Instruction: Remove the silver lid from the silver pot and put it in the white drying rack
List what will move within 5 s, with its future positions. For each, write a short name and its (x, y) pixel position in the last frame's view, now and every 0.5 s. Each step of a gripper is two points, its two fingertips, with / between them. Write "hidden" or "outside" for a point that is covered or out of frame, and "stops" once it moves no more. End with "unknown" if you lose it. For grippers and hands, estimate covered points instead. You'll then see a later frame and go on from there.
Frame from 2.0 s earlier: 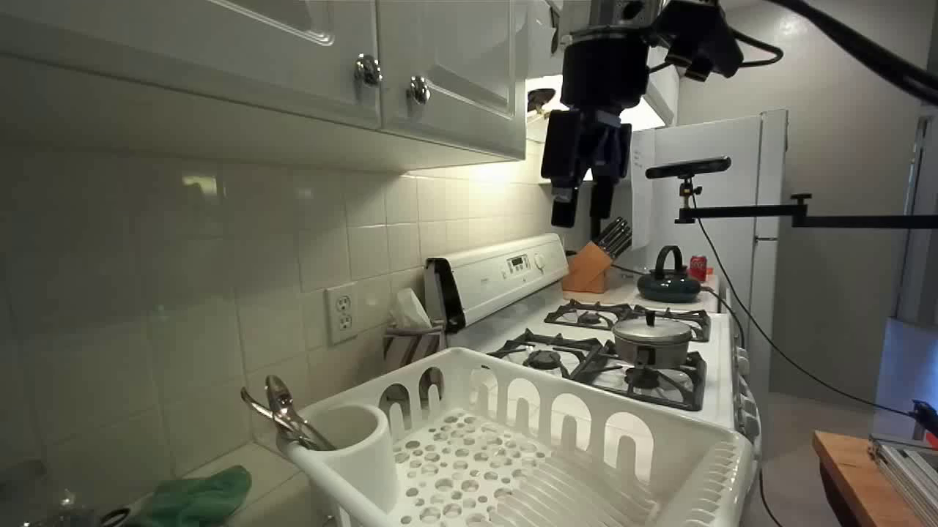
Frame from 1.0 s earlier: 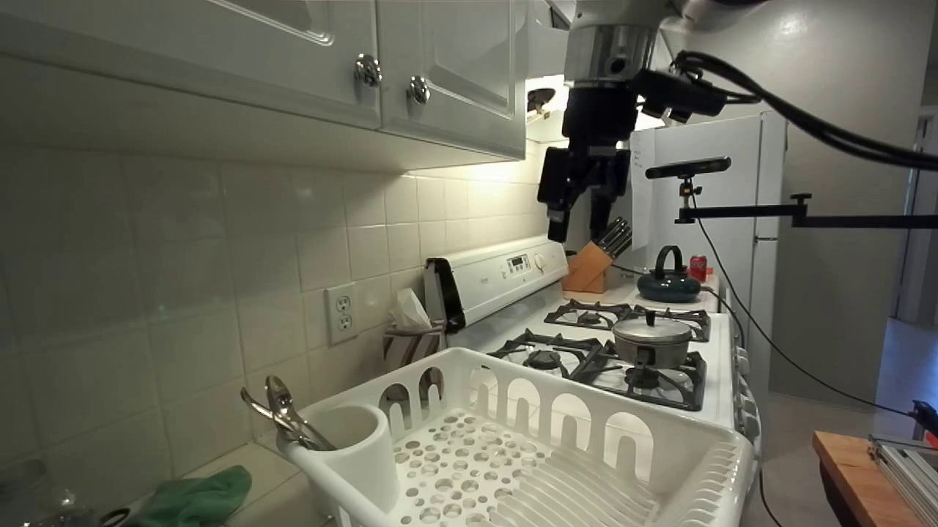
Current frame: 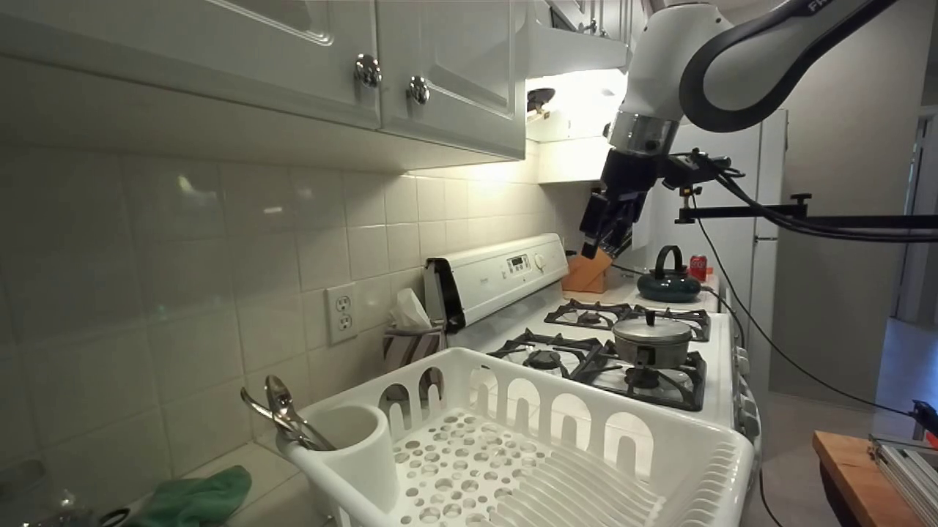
gripper: (614, 246)/(588, 257) (644, 249)/(621, 264) (643, 250)/(622, 266) (646, 256)/(626, 274) (646, 278)/(626, 296) (658, 285)/(635, 302) (674, 293)/(647, 309) (673, 300)/(645, 315) (666, 307)/(637, 321) (660, 310)/(632, 323) (656, 313)/(632, 324)

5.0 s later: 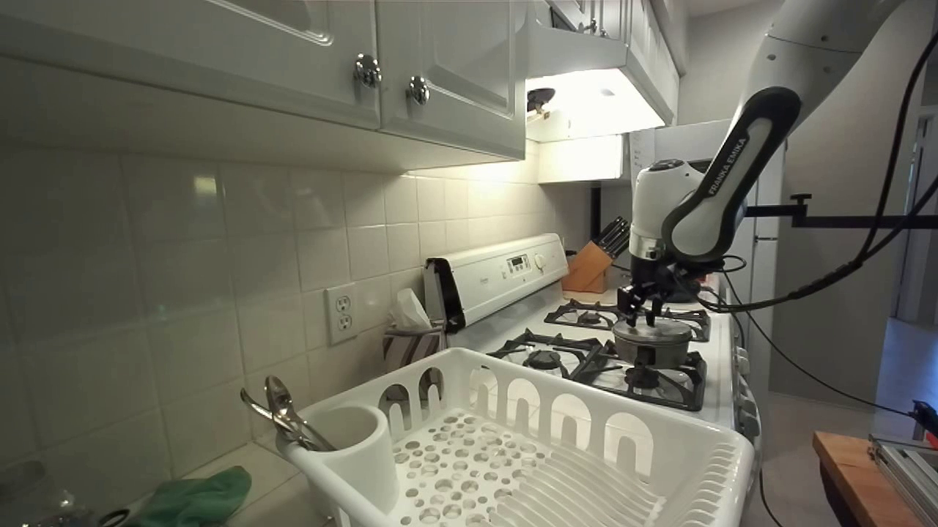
silver lid: (651, 328) (647, 328) (641, 325) (636, 321) (626, 313) (602, 302) (568, 302) (533, 313) (510, 327) (502, 356) (503, 393)
gripper: (656, 313)/(632, 324) (647, 318)/(639, 321) (645, 319)/(638, 322) (637, 312)/(629, 315) (628, 304)/(621, 307) (601, 290)/(595, 293) (566, 290)/(561, 293) (530, 298)/(526, 302) (503, 310)/(501, 315) (492, 338)/(493, 345) (493, 373)/(494, 381)

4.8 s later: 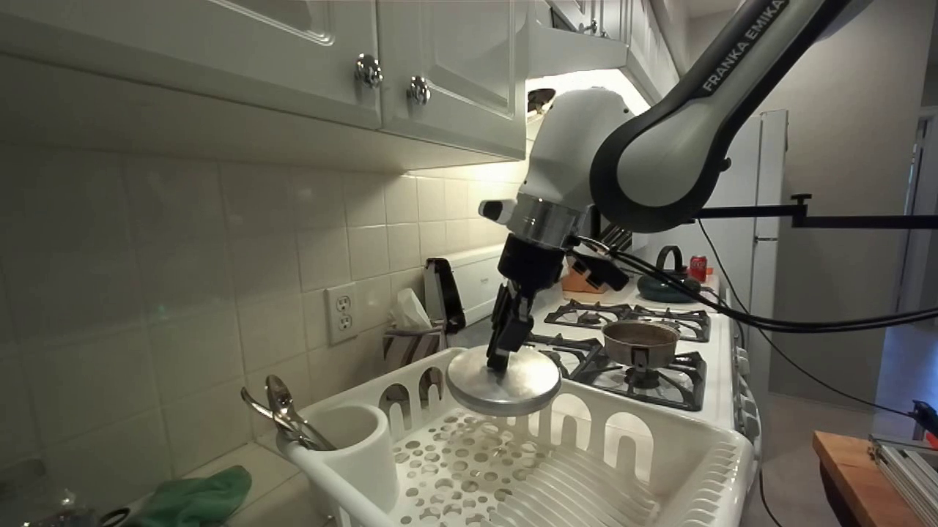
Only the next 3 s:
silver lid: (503, 379) (506, 412) (525, 423) (530, 434) (529, 448) (527, 461) (526, 471)
gripper: (494, 360)/(495, 367) (494, 392)/(496, 400) (512, 402)/(516, 409) (518, 413)/(521, 420) (513, 431)/(514, 438) (514, 440)/(514, 455) (520, 418)/(514, 446)

